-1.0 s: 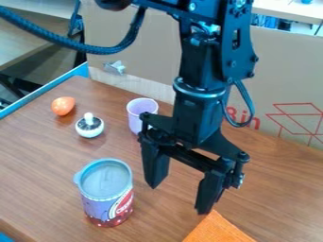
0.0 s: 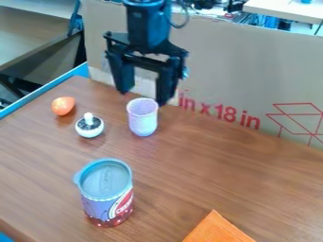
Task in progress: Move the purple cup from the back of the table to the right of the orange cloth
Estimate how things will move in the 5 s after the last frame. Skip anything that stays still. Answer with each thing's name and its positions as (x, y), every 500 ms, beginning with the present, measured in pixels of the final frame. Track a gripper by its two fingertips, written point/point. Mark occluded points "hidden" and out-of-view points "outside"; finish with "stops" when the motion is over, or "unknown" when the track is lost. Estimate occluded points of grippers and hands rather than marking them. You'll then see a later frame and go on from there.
purple cup: (142, 117) (142, 117) (142, 117) (142, 117) (142, 117) (153, 112) (164, 107) (219, 129) (279, 176) (299, 222) (299, 225)
robot gripper: (123, 93)/(161, 106) (129, 96)/(163, 107) (136, 100)/(165, 109) (137, 108)/(165, 118) (142, 114)/(170, 122) (156, 113)/(175, 120) (170, 113)/(180, 117) (226, 138)/(232, 143) (285, 188)/(292, 194) (303, 237)/(312, 240) (293, 226)/(314, 235)

